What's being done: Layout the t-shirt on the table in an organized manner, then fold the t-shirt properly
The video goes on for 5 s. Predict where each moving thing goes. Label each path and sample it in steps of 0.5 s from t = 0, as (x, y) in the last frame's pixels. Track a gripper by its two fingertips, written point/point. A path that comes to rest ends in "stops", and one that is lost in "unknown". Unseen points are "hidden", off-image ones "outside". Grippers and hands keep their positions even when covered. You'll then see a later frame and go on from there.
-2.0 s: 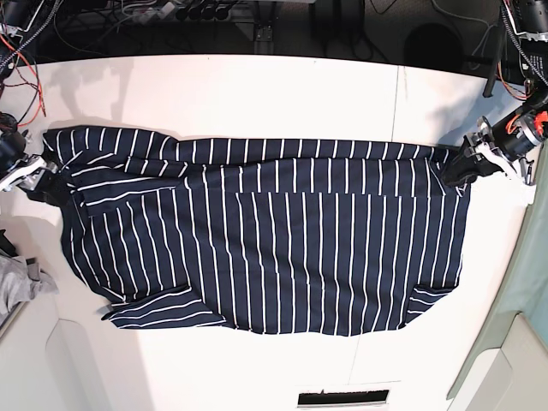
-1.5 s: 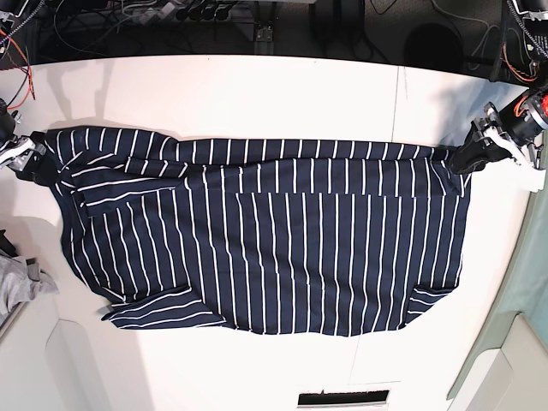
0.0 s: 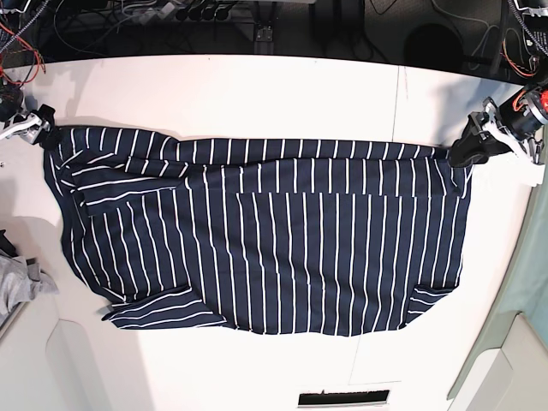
navy striped t-shirt: (261, 231) (261, 231) (261, 231) (261, 231) (264, 227) (257, 203) (255, 196) stops
robot's left gripper: (464, 166)/(446, 166) (482, 179)/(462, 180) (469, 173)/(447, 173) (451, 167)/(433, 168) (446, 164)/(445, 164) (451, 148)/(450, 148) (445, 138)/(444, 138) (448, 140)/(435, 136) (473, 164)/(455, 160) (461, 205)/(443, 200) (436, 208)/(417, 200)
robot's right gripper: (53, 153)/(32, 140) (60, 154)/(41, 140) (71, 156)/(52, 141) (82, 157)/(63, 144) (81, 146)/(80, 145) (70, 113)/(68, 112) (66, 103)/(64, 102) (72, 105)/(59, 100) (26, 133)/(14, 128) (33, 245)/(18, 238) (60, 293)/(46, 282)

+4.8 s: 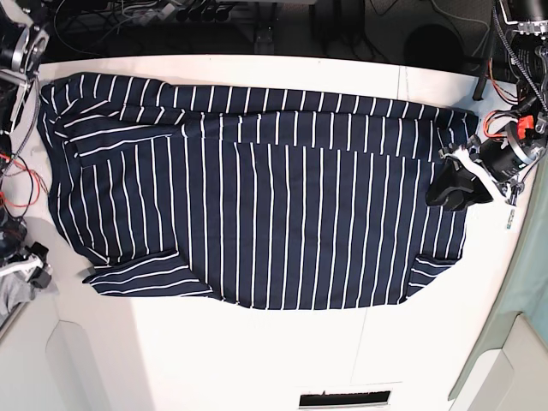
robot's left gripper: (441, 211)/(422, 205) (435, 200)/(416, 192) (433, 187)/(414, 180) (432, 187)/(413, 180) (432, 188)/(413, 181) (432, 187)/(413, 180) (432, 188)/(413, 181) (443, 217)/(424, 211) (442, 271)/(417, 266) (452, 268)/(427, 272) (430, 270)/(409, 282)
robot's right gripper: (43, 287)/(29, 277) (82, 285)/(71, 271) (76, 281)/(64, 267) (87, 281)/(75, 267) (107, 270)/(92, 260) (103, 277)/(88, 267) (103, 273)/(88, 266) (105, 272)/(104, 272) (108, 230)/(107, 230) (109, 216)/(109, 216) (110, 216)/(109, 216)

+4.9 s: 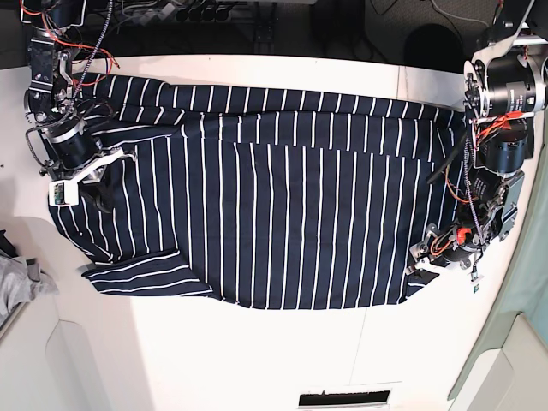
navy striped t-shirt: (255, 195) (255, 195) (253, 195) (253, 195) (254, 196) (252, 182) (251, 173) stops
robot's left gripper: (431, 271)/(410, 282) (414, 272)/(413, 272) (384, 299)/(383, 299) (394, 281)/(393, 281) (403, 278)/(402, 278) (428, 245)/(427, 245) (440, 241)/(439, 241) (435, 233)/(434, 233) stops
robot's right gripper: (110, 216)/(109, 216) (111, 216)/(109, 217) (85, 284)/(57, 274) (110, 267)/(85, 257) (98, 277)/(97, 277) (83, 237)/(82, 237) (68, 235)/(49, 225) (101, 262)/(83, 253) (134, 258)/(112, 251) (143, 248)/(122, 242) (135, 250)/(116, 240)

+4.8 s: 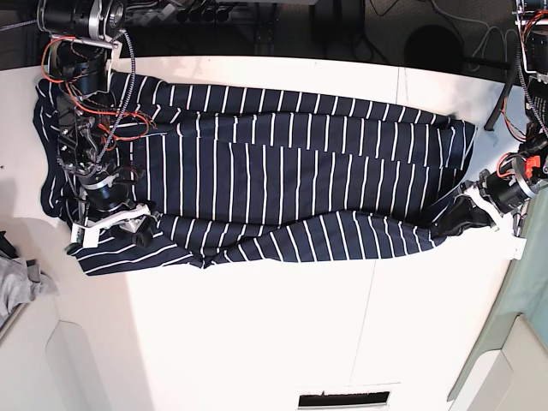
navy striped t-shirt: (251, 173) (249, 173) (247, 173) (247, 173) (247, 173) (247, 178) (250, 169) (250, 156) (250, 151) stops
robot's left gripper: (436, 234)/(434, 234) (435, 229)/(434, 228) (435, 228)/(434, 228) (435, 228)/(434, 228) (435, 228)/(434, 228) (441, 244)/(440, 244) (479, 242)/(478, 241) (496, 201)/(495, 201) (488, 174)/(487, 173) (493, 174)/(486, 173) (507, 184)/(495, 183)
robot's right gripper: (143, 249)/(123, 241) (121, 248)/(104, 235) (114, 256)/(100, 242) (115, 256)/(99, 242) (110, 247)/(104, 241) (111, 304)/(111, 303) (93, 287)/(93, 287) (105, 206)/(104, 206) (108, 162)/(107, 163) (93, 179)/(77, 180) (80, 213)/(74, 213)

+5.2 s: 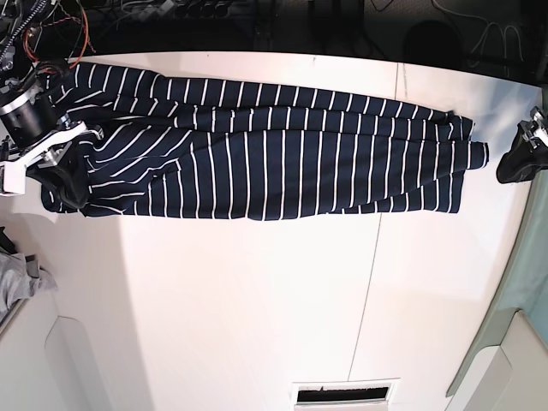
navy striped t-shirt: (250, 147) (250, 147) (250, 147) (250, 147) (250, 147) (248, 148) (245, 149) (235, 150) (215, 152) (194, 151) (187, 151)
robot's left gripper: (513, 187)/(497, 186) (519, 191)/(502, 189) (522, 187)/(501, 185) (510, 172)/(489, 176) (496, 189)/(478, 194) (467, 173)/(445, 172) (455, 172)/(432, 170) (428, 172)/(426, 171) (399, 193)/(396, 191) (263, 181)/(260, 179) (235, 181)/(212, 164)
robot's right gripper: (78, 214)/(78, 214) (108, 201)/(107, 201) (153, 188)/(152, 189) (156, 169)/(155, 169) stops

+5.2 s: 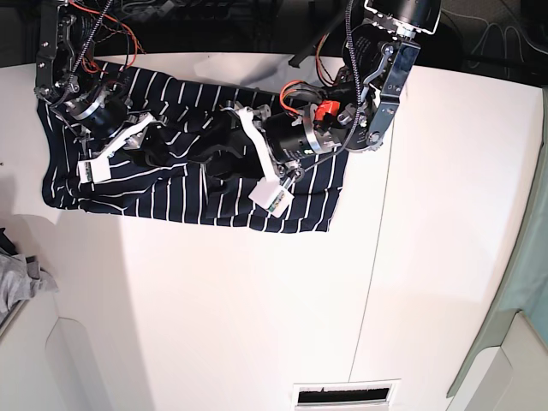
navy striped t-shirt: (187, 151) (187, 151) (187, 151) (188, 151) (189, 154) (167, 163) (201, 179) (229, 187) (229, 178) stops
robot's left gripper: (203, 174)/(183, 155) (265, 194)/(244, 180) (302, 185)/(282, 170) (302, 184)/(281, 170) (303, 187)/(282, 173) (347, 200)/(326, 190) (291, 149)/(272, 141) (288, 150)/(268, 141) (328, 163)/(309, 158) (336, 185)/(317, 178) (340, 183)/(323, 176)
robot's right gripper: (164, 173)/(151, 174) (97, 213)/(85, 211) (63, 165)/(44, 153) (89, 165)/(72, 152) (111, 152)/(106, 151) (55, 179)/(53, 178) (85, 247)/(83, 247) (270, 179)/(248, 193) (289, 188)/(261, 207) (226, 244)/(193, 258) (195, 242)/(187, 244)

